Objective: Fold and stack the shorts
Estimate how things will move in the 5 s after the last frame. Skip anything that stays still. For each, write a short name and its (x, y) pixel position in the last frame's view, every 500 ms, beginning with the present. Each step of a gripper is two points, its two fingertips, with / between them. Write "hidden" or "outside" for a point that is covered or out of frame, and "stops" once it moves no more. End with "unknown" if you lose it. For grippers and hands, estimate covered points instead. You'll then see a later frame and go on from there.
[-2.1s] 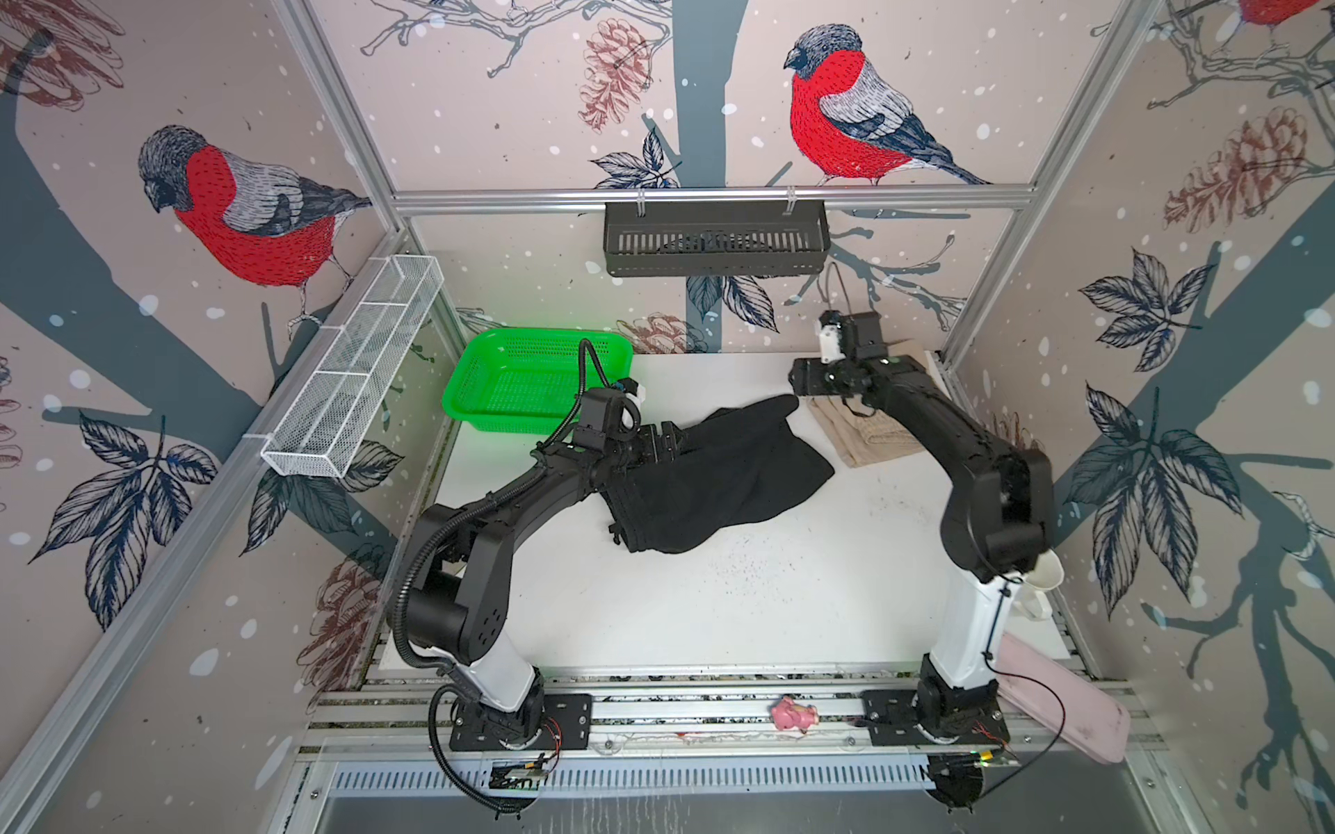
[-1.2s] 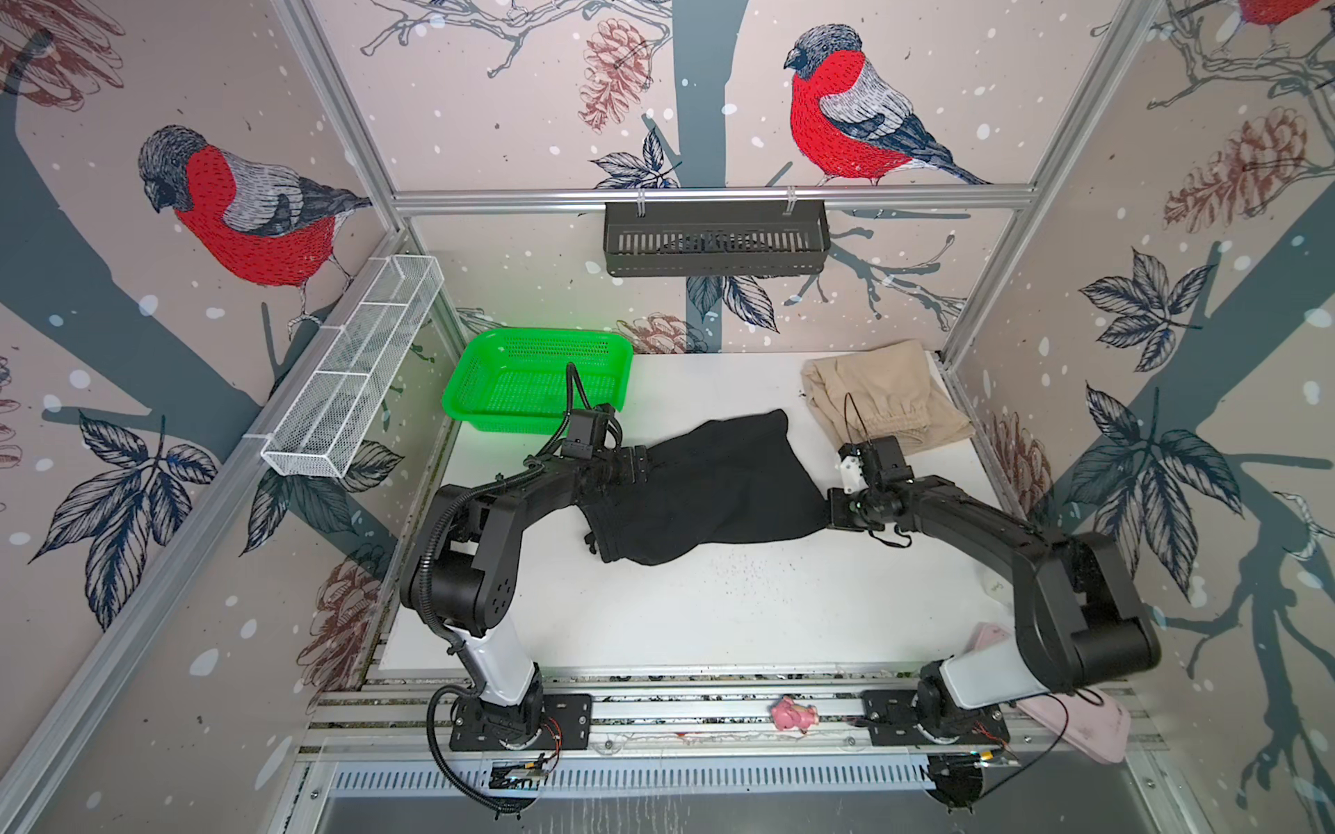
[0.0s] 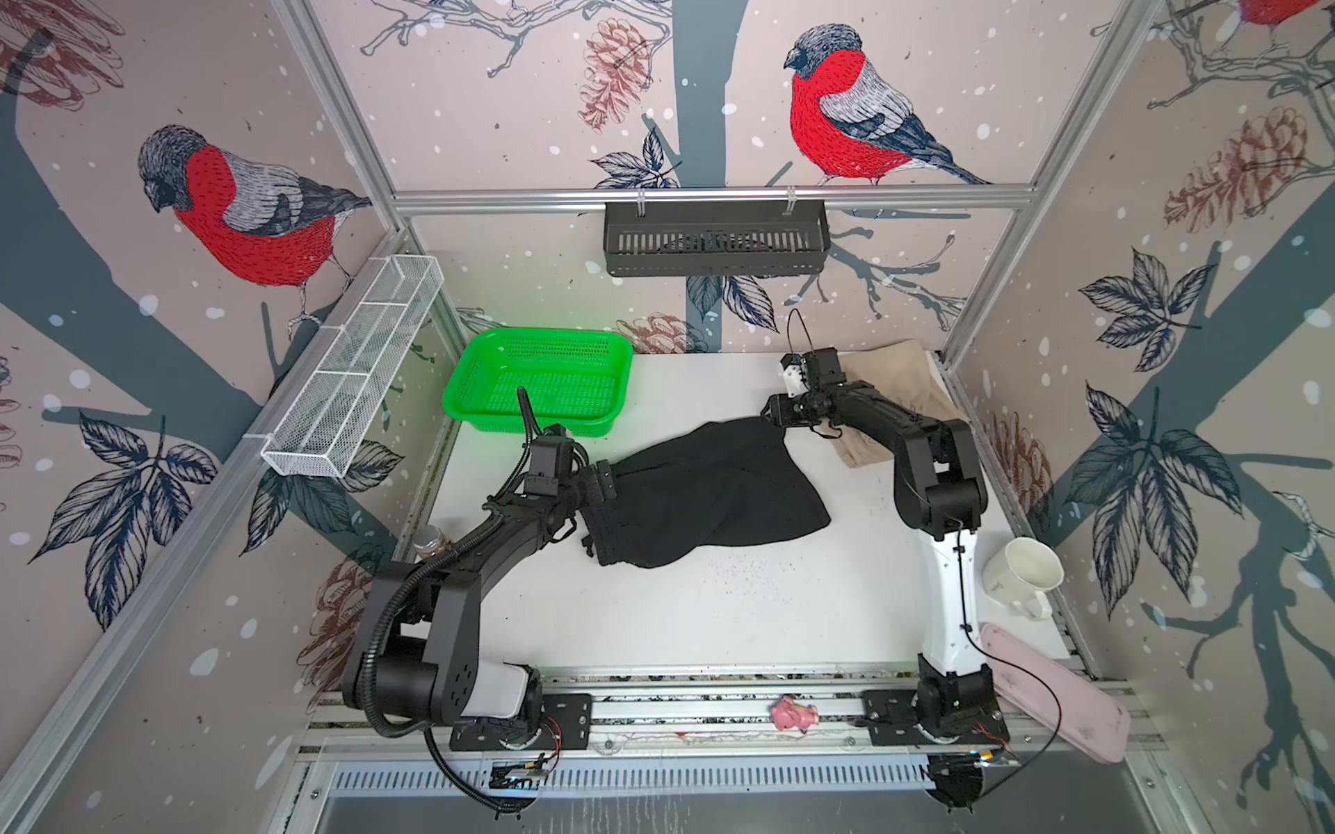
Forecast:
robot's left gripper: (571, 487)/(613, 474) (588, 486)/(590, 485) (573, 492)/(575, 492) (544, 495)/(586, 480) (621, 429)/(665, 431) (672, 409)/(710, 423) (626, 434)/(670, 439) (582, 493)/(612, 487) (568, 472)/(607, 460) (589, 469)/(590, 469) (568, 473)/(569, 473)
robot's right gripper: (760, 415)/(779, 414) (761, 398)/(763, 398) (745, 390)/(747, 389) (729, 380)/(758, 378) (776, 474)/(807, 473) (789, 538)/(808, 538) (808, 468)/(843, 475) (777, 440)/(799, 439) (786, 449)/(794, 448) (780, 417)/(781, 417) (778, 420)/(792, 419)

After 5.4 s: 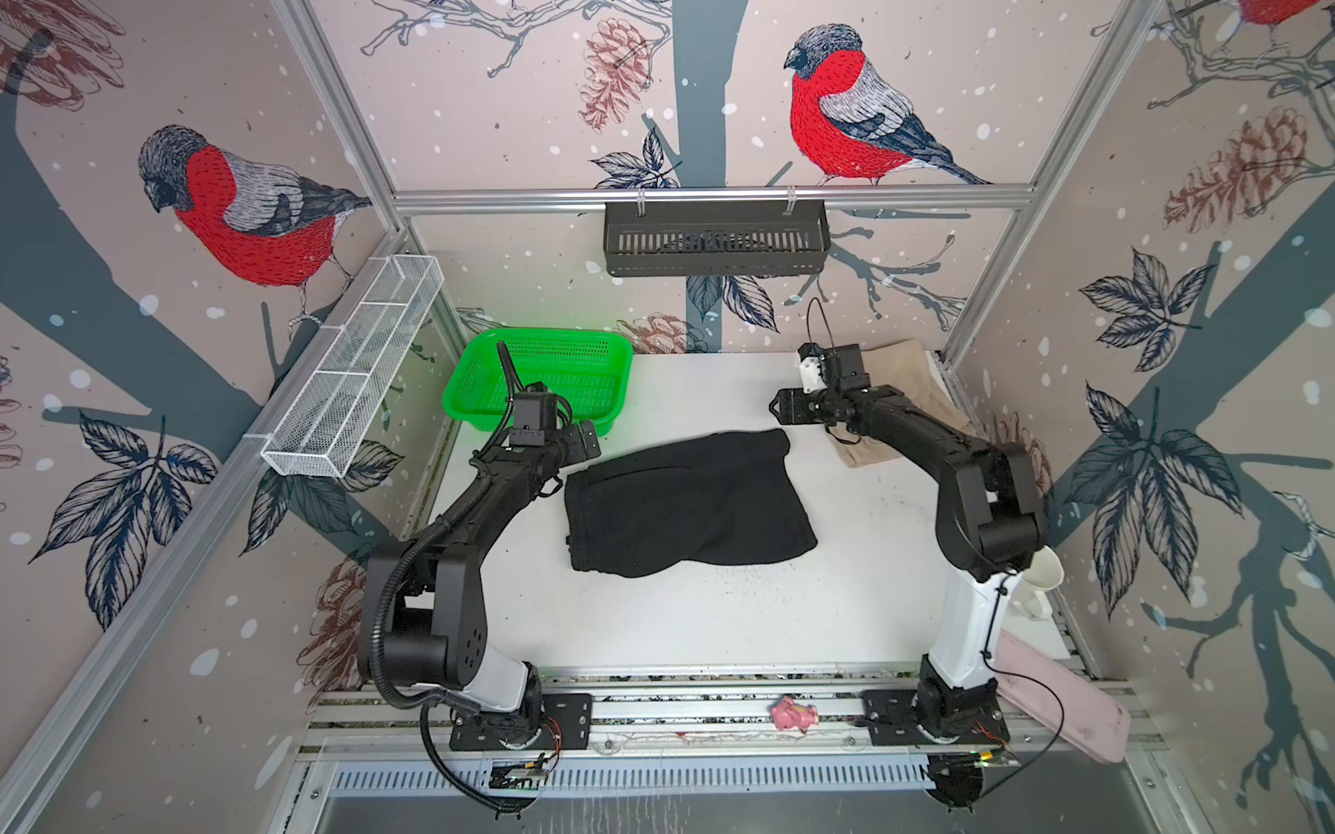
robot's left gripper: (544, 448)/(591, 434) (597, 509)/(638, 496) (588, 525)/(629, 509) (576, 528)/(619, 513) (574, 530)/(617, 516) (574, 531)/(617, 517) (573, 531)/(617, 517) (573, 532)/(617, 517) (569, 529)/(612, 514) (585, 505)/(627, 493) (551, 482)/(595, 465)
robot's right gripper: (770, 408)/(799, 406) (791, 511)/(822, 510) (797, 517)/(800, 517) (813, 538)/(818, 539) (810, 511)/(832, 516) (798, 512)/(818, 516) (799, 516)/(817, 520) (793, 519)/(795, 520) (820, 519)/(822, 519) (792, 490)/(822, 491) (760, 460)/(789, 458)

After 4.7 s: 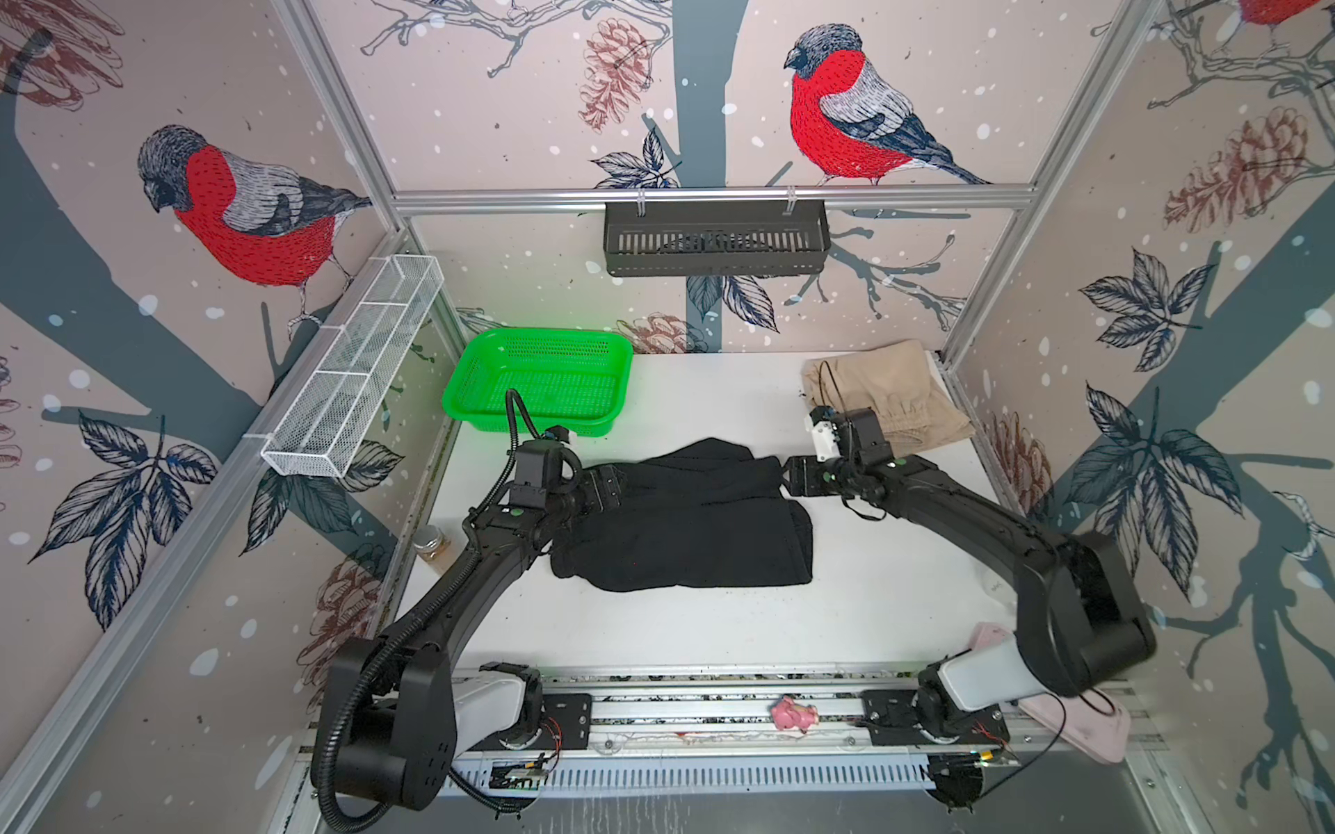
black shorts: (684, 521) (684, 521) (680, 518) (677, 515) (674, 513) (674, 511) (751, 513) (754, 509) stops
robot's left gripper: (580, 490)/(623, 478) (553, 486)/(596, 469) (570, 479)/(573, 478) (542, 481)/(587, 464) (523, 449)/(571, 430) (533, 467)/(579, 448) (533, 462)/(579, 443) (537, 477)/(583, 459) (547, 498)/(590, 479) (585, 537)/(618, 515) (614, 540)/(634, 515)
robot's right gripper: (779, 475)/(811, 474) (760, 460)/(771, 459) (764, 425)/(765, 424) (737, 413)/(763, 411) (681, 484)/(713, 468) (734, 533)/(771, 525) (727, 506)/(768, 481) (677, 601)/(688, 544) (677, 582)/(683, 539) (684, 557)/(685, 553) (681, 562)/(683, 558)

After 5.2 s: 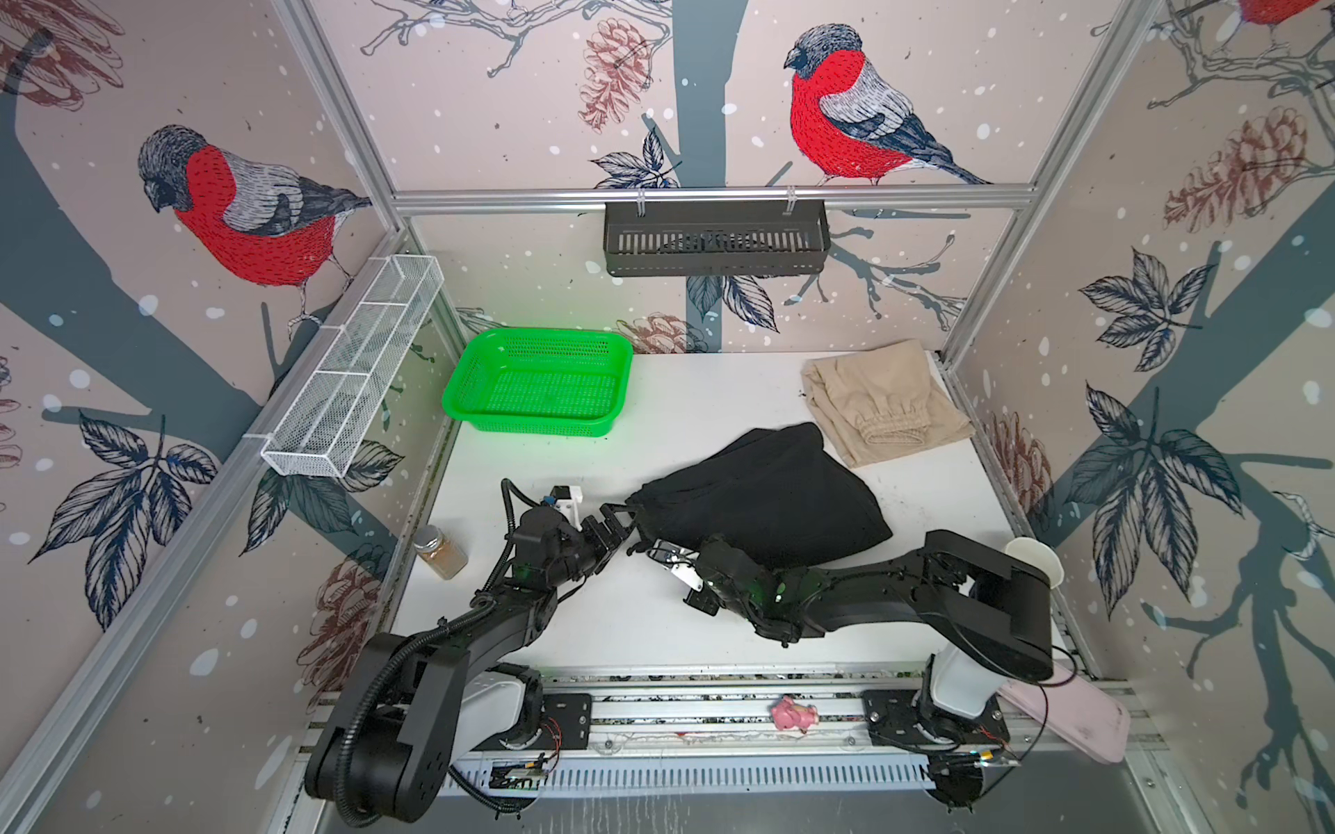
black shorts: (759, 502) (759, 502) (752, 504) (718, 510) (690, 519) (663, 536) (655, 532) (655, 532) (652, 525) (658, 527) (666, 532)
robot's left gripper: (623, 536)/(643, 510) (644, 540)/(667, 516) (666, 524)/(667, 523) (640, 486)/(644, 484) (606, 484)/(611, 482) (591, 491)/(596, 489) (585, 484)/(591, 482) (583, 485)/(589, 484) (579, 475)/(585, 474) (576, 473)/(582, 472) (596, 471)/(602, 470)
robot's right gripper: (679, 563)/(680, 559) (674, 563)/(676, 560) (657, 578)/(676, 540) (713, 530)/(729, 514) (634, 583)/(643, 571) (647, 523)/(654, 516) (639, 484)/(644, 480) (660, 473)/(667, 468) (633, 563)/(634, 562) (603, 577)/(606, 572) (712, 571)/(714, 570)

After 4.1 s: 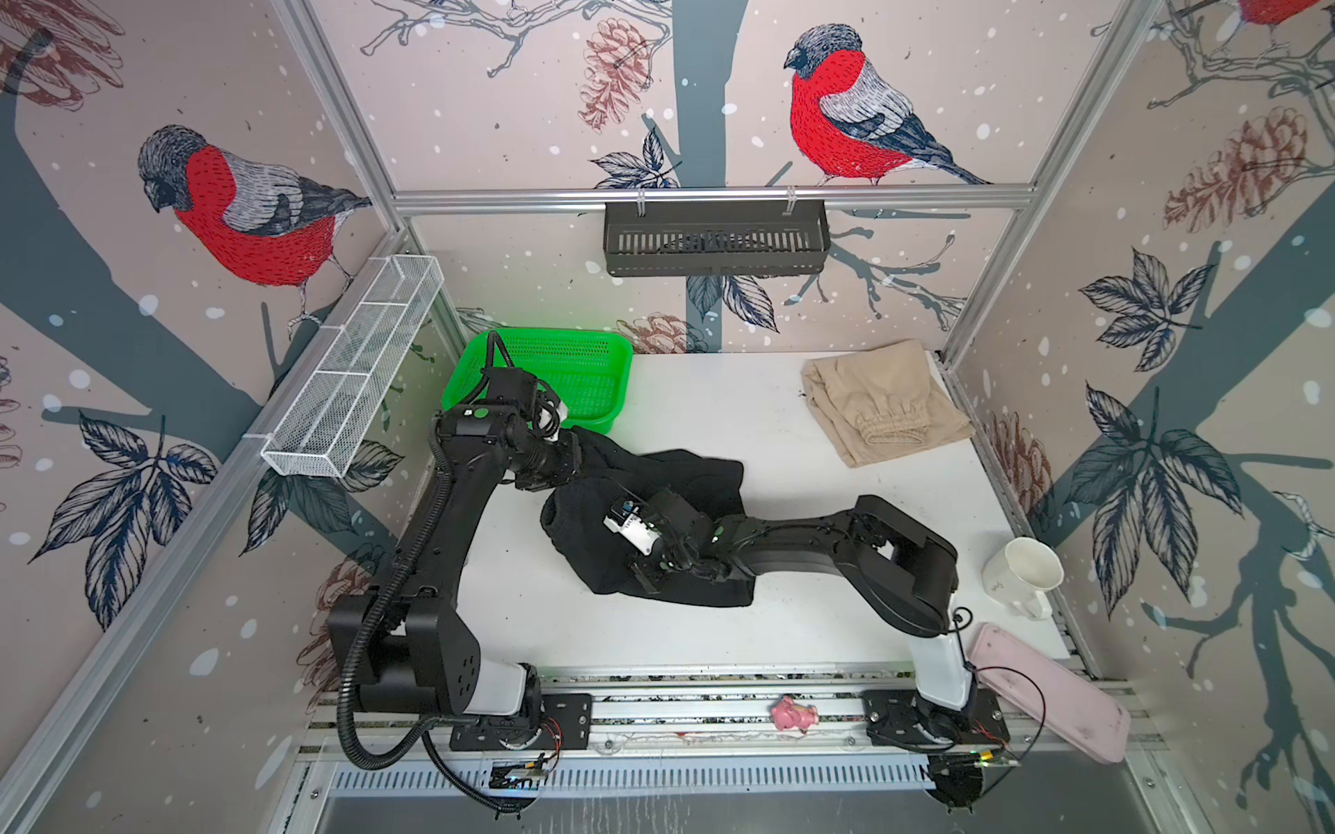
black shorts: (651, 523) (659, 528) (668, 533) (678, 542) (688, 553) (702, 547) (705, 546) (707, 545) stops
robot's left gripper: (579, 475)/(585, 473) (576, 472)/(582, 470) (604, 471)/(610, 470) (668, 491)/(674, 490) (714, 522)/(720, 523) (715, 502)/(764, 518) (640, 456)/(691, 458) (623, 477)/(643, 475) (660, 506)/(669, 506) (681, 495)/(693, 497) (714, 483)/(715, 484)
robot's right gripper: (624, 566)/(625, 564) (610, 564)/(617, 554) (722, 581)/(724, 580) (718, 590)/(720, 588) (710, 592)/(725, 581) (764, 556)/(787, 545) (752, 518)/(761, 514) (707, 500)/(711, 498) (765, 524)/(768, 523) (752, 501)/(764, 495) (751, 556)/(758, 554)

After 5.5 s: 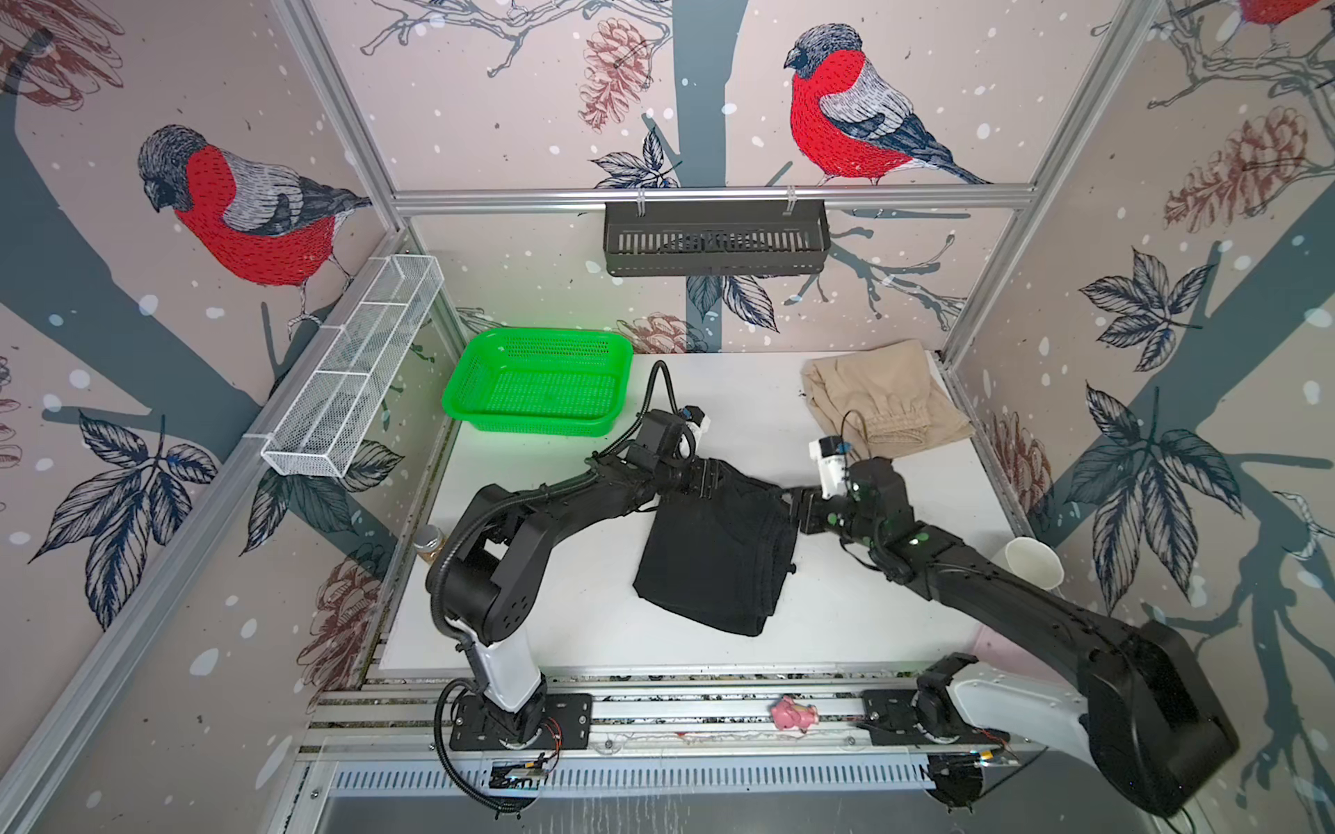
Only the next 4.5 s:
black shorts: (715, 542) (715, 542) (715, 542) (715, 542) (715, 542) (715, 542) (715, 542) (713, 534) (703, 500) (703, 500)
tan shorts: (884, 402) (884, 402) (881, 410) (867, 446) (864, 477) stops
robot's left gripper: (702, 469)/(729, 475) (641, 467)/(684, 469) (611, 515)/(654, 510) (605, 512)/(648, 505) (620, 516)/(660, 510) (644, 495)/(681, 495) (586, 494)/(631, 483) (554, 515)/(603, 499) (563, 528)/(610, 510) (591, 548)/(631, 533)
robot's right gripper: (770, 494)/(793, 492) (854, 379)/(891, 387) (856, 418)/(890, 427) (835, 472)/(871, 482) (838, 510)/(876, 523) (798, 522)/(838, 523) (682, 557)/(710, 522) (660, 549)/(682, 518) (650, 466)/(686, 450) (719, 443)/(753, 437)

